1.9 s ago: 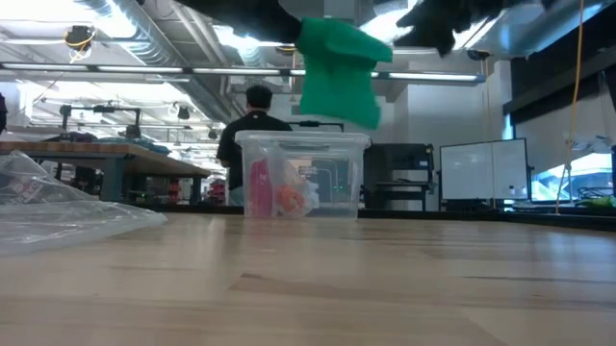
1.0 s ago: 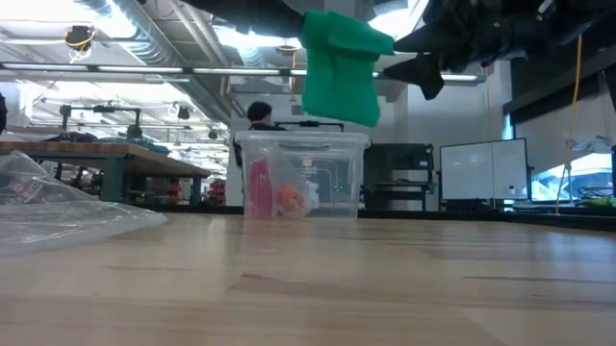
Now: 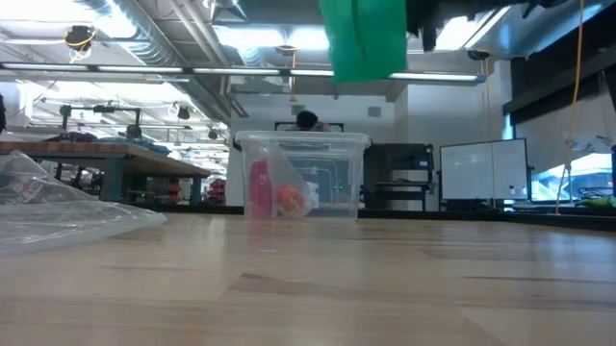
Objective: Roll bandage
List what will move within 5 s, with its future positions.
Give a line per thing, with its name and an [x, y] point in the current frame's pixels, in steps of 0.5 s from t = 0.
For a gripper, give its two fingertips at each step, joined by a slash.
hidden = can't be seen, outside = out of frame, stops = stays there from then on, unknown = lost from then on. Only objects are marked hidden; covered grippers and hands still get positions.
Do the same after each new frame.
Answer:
green bandage: [363, 29] [370, 22] [362, 50] [357, 90] [338, 100] [337, 101] [350, 87] [365, 69] [399, 17] [349, 7] [332, 10]
robot's left gripper: outside outside outside outside outside outside outside outside outside outside [308, 9]/[308, 9]
robot's right gripper: [368, 18]/[369, 20] [402, 24]/[401, 48] [404, 11]/[403, 41] outside/[372, 27] [343, 38]/[341, 64] [324, 58]/[325, 68] [326, 64]/[326, 64] outside outside outside outside

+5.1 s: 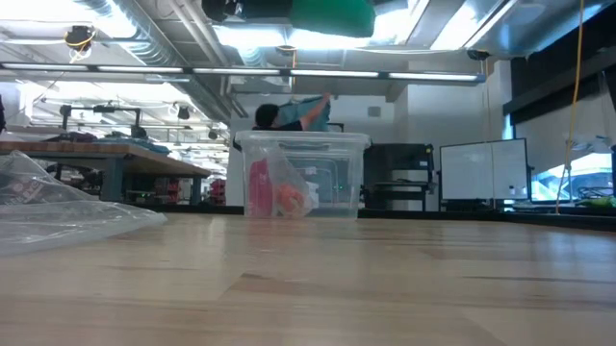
green bandage: [333, 12] [329, 18] [324, 34] [323, 39] [322, 45] [321, 51] [319, 58] [315, 85] [315, 107] [325, 103] [339, 85]
robot's left gripper: [308, 9]/[308, 9] [306, 11]/[306, 11] [303, 31]/[303, 32] [301, 35]/[301, 35] [302, 34]/[302, 34] [293, 60]/[293, 60] [293, 58]/[293, 58] [285, 80]/[285, 80] [285, 75]/[284, 75] outside outside
robot's right gripper: outside [291, 30]/[296, 40] [296, 37]/[305, 54] [297, 39]/[306, 55] [296, 37]/[305, 54] [296, 12]/[304, 31] [323, 16]/[330, 30] [345, 54]/[344, 73] [342, 49]/[345, 61] [398, 33]/[390, 52] [383, 28]/[377, 51]

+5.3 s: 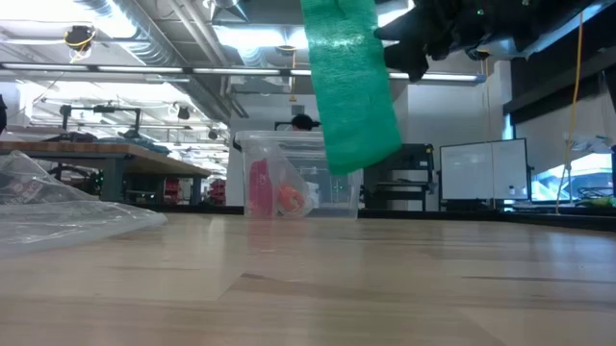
green bandage: [348, 75] [347, 69] [346, 53] [343, 61] [342, 63] [335, 55] [330, 51] stops
robot's right gripper: [374, 33]/[366, 57] [353, 56]/[353, 59] [350, 44]/[350, 44] [349, 57]/[349, 57] [348, 52]/[349, 60] [346, 25]/[346, 46] [360, 18]/[357, 39] [359, 44]/[355, 62] [356, 43]/[351, 64] [314, 53]/[315, 67] [318, 70]/[318, 74]

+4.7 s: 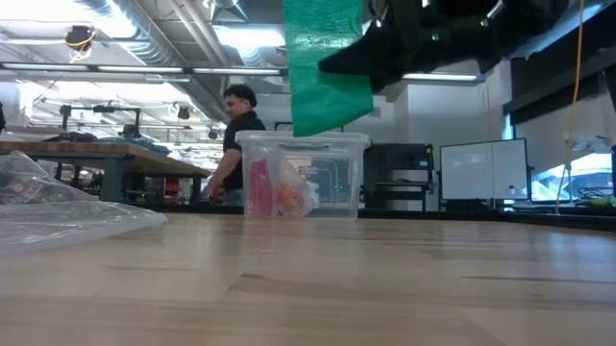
green bandage: [327, 53] [328, 51] [328, 37] hidden [323, 5] [319, 28] [314, 56] [310, 79] stops
robot's left gripper: outside outside outside outside outside [299, 2]/[299, 2] [299, 39]/[299, 39] [288, 78]/[288, 78] stops
robot's right gripper: [317, 65]/[317, 75] [319, 71]/[319, 72] outside outside outside [299, 13]/[300, 14] [302, 50]/[310, 60] [299, 65]/[308, 77] [307, 65]/[316, 76] [301, 54]/[307, 66] [297, 52]/[306, 65]

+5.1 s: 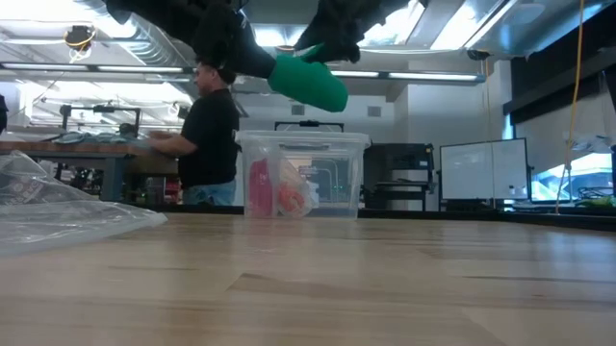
green bandage: [308, 82] [308, 81] [309, 81] [306, 76] [298, 59] [306, 67] [311, 54] [323, 41] [327, 38] stops
robot's left gripper: [288, 78]/[288, 78] [288, 77]/[288, 77] [288, 77]/[288, 77] [281, 74]/[281, 74] [275, 56]/[275, 56] [272, 44]/[271, 43] [268, 10]/[268, 9] outside outside outside outside
robot's right gripper: [295, 47]/[303, 62] [296, 59]/[305, 74] [294, 69]/[307, 84] [294, 63]/[304, 79] [291, 50]/[300, 70] [303, 57]/[311, 73] [374, 40]/[370, 58] [378, 62]/[372, 81] [360, 40]/[356, 58] [355, 46]/[353, 60] [348, 43]/[347, 55]

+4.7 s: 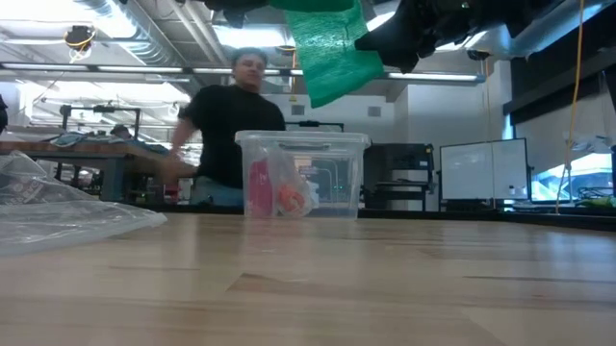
green bandage: [328, 37] [327, 37] [329, 28] [331, 19] [325, 15] [316, 12] [317, 12] hidden hidden hidden hidden
robot's right gripper: [354, 46]/[353, 59] [337, 57]/[337, 62] [338, 26]/[339, 26] [336, 26]/[336, 26] [329, 27]/[329, 28] [336, 18]/[338, 31] [334, 31]/[335, 33] [338, 41]/[338, 42] [343, 6]/[343, 6] outside outside

